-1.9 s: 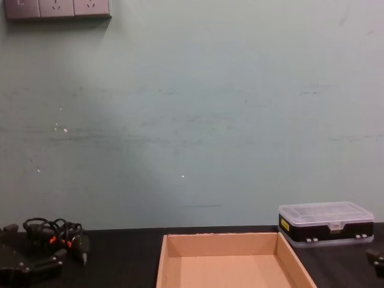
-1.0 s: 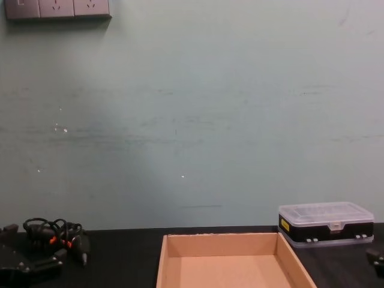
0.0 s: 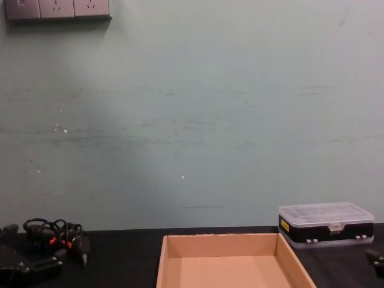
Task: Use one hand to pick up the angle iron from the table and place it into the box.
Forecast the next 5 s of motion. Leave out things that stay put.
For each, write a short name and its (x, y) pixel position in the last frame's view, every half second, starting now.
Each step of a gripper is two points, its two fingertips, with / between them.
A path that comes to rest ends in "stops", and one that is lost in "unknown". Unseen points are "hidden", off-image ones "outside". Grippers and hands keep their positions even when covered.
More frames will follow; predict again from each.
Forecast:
robot's right gripper: (372, 256)/outside (376, 250)/outside (376, 240)/outside (381, 260)/outside outside outside outside outside outside outside outside

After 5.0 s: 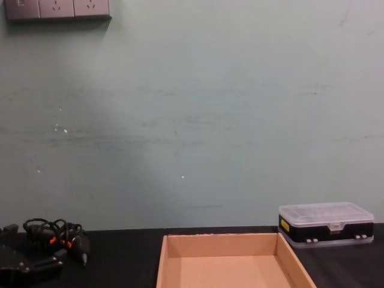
silver metal angle bracket: hidden hidden hidden (297, 233) (270, 235) (268, 253) (266, 271) (271, 283) stops
robot's right gripper: outside outside outside (290, 236)/(305, 219) (262, 241)/(276, 228) (251, 266)/(265, 253) (259, 277)/(273, 264) (256, 276)/(279, 256) (256, 251)/(287, 225) (281, 257)/(314, 224) outside/(348, 277)

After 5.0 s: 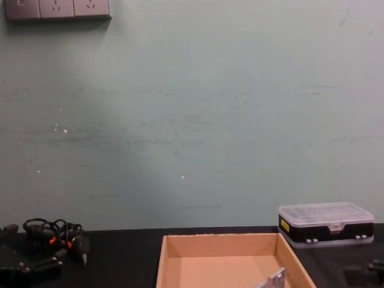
silver metal angle bracket: hidden hidden hidden hidden hidden hidden hidden (311, 275) (262, 260) (229, 259) (226, 273)
robot's right gripper: outside/(348, 277) outside outside outside outside outside outside (276, 264)/(292, 247) (216, 235)/(233, 222) (197, 250)/(213, 238) (194, 268)/(209, 256)

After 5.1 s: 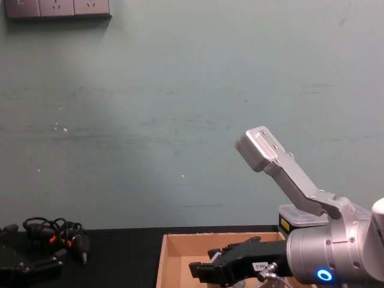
silver metal angle bracket: (226, 275) (223, 284) stops
robot's right gripper: (194, 270)/(209, 258) (198, 276)/(217, 261) (198, 261)/(232, 236) (214, 249)/(249, 220) outside/(239, 255) outside outside outside outside outside outside

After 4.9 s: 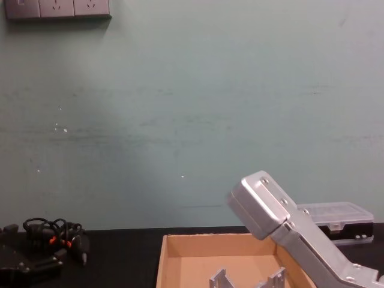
silver metal angle bracket: hidden hidden (220, 287) (258, 248) (274, 227) (261, 233) (253, 244) (247, 247) (246, 255) (246, 262) (246, 264)
robot's right gripper: outside outside outside (233, 230)/(251, 215) (248, 212)/(264, 199) (238, 220)/(253, 209) (232, 231)/(246, 222) (226, 234)/(240, 226) (224, 243)/(238, 234) (218, 244)/(244, 228) (215, 222)/(251, 200)

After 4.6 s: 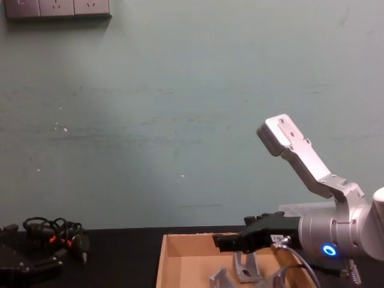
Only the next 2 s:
robot's right gripper: (217, 241)/(245, 223) (219, 216)/(255, 193) (267, 198)/(309, 168) (322, 217)/(367, 185) (323, 220)/(368, 188)

